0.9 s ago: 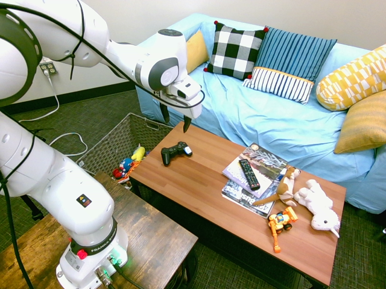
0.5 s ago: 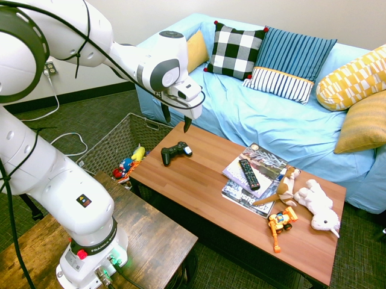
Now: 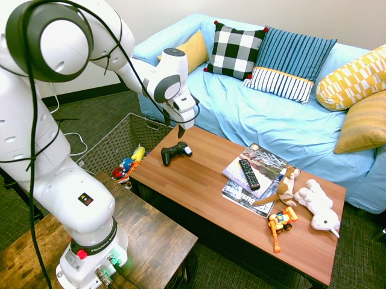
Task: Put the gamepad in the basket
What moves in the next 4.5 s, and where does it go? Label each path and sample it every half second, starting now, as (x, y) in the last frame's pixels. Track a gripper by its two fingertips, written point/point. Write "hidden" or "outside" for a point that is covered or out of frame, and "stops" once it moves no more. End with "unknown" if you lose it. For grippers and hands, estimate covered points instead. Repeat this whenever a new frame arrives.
black gamepad: (176, 152) (176, 152) (176, 152) (176, 152) (176, 152) (173, 149) (163, 141) (153, 132) (139, 133) (128, 137)
robot gripper: (168, 126)/(179, 138) (170, 132)/(180, 145) (174, 141)/(182, 153) (174, 146)/(182, 157) (173, 148)/(180, 157) (171, 147)/(176, 154) (161, 138)/(166, 145) (151, 130)/(156, 136) (138, 131)/(142, 137) (127, 135)/(132, 141)

